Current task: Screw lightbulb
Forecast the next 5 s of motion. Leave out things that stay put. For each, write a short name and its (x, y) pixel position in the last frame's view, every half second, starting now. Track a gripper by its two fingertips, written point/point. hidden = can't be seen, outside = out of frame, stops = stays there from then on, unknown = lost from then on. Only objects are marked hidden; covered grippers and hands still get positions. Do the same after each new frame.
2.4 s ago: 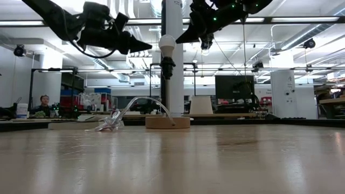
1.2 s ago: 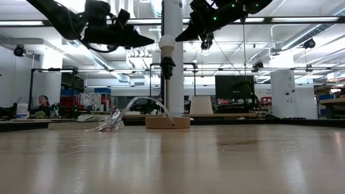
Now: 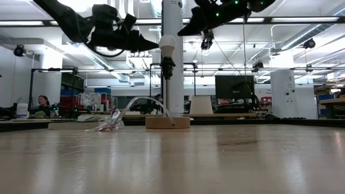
robot's right gripper: (179, 35)/(179, 35) (177, 43)/(177, 43) (177, 44)/(177, 44) (177, 42)/(177, 42) (178, 44)/(178, 44) (179, 44)/(179, 44) (181, 48)/(181, 48) (180, 39)/(180, 39) (179, 42)/(179, 42) (185, 42)/(185, 42) (184, 45)/(184, 45)

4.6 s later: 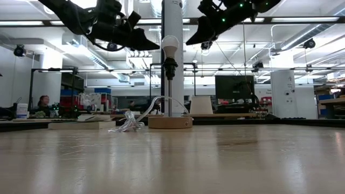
robot's left gripper: (159, 47)/(159, 47) (160, 50)/(160, 50) (162, 47)/(162, 47) (161, 50)/(161, 50) (163, 46)/(163, 46) (164, 40)/(164, 40) (162, 47)/(162, 47) (165, 42)/(165, 42) (162, 45)/(162, 45) (165, 46)/(165, 46) (166, 40)/(166, 40)
robot's right gripper: (186, 43)/(186, 43) (183, 44)/(183, 44) (179, 43)/(179, 43) (182, 42)/(182, 42) (180, 43)/(180, 43) (181, 44)/(181, 44) (180, 40)/(180, 40) (181, 42)/(181, 42) stops

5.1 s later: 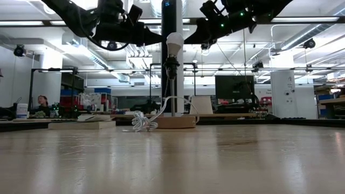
white light bulb: (174, 45) (171, 45) (171, 45) (171, 45) (171, 45) (171, 44) (169, 43) (180, 49) (199, 75) (220, 99) (237, 111)
robot's left gripper: (166, 38)/(166, 38) (163, 42)/(163, 42) (162, 50)/(162, 50) (163, 49)/(163, 49) (163, 48)/(163, 48) (163, 48)/(163, 48) (163, 48)/(163, 48) (162, 52)/(162, 52) (154, 45)/(154, 45) (144, 33)/(144, 33) (144, 35)/(144, 35)
robot's right gripper: (183, 42)/(183, 42) (187, 45)/(187, 45) (183, 56)/(183, 56) (180, 53)/(182, 53) (173, 53)/(176, 53) (170, 51)/(173, 50) (171, 49)/(172, 49) (181, 48)/(183, 47) (204, 81)/(205, 81) (221, 101)/(222, 101) (241, 111)/(240, 112)

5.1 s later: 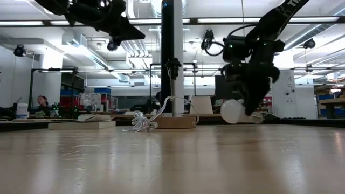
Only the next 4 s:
white light bulb: (240, 113) (242, 117) (237, 118) (237, 119) (236, 119) stops
robot's left gripper: (144, 37)/(144, 37) (138, 34)/(138, 34) (113, 27)/(113, 27) (91, 23)/(91, 23) (83, 40)/(83, 40) (87, 64)/(87, 64) (88, 81)/(88, 81) (87, 91)/(87, 91) (86, 97)/(86, 97)
robot's right gripper: (248, 114)/(246, 116) (254, 120)/(250, 121) (244, 106)/(240, 107) (253, 49)/(246, 55) (271, 20)/(265, 24) (290, 22)/(281, 26) (287, 27)/(282, 33) stops

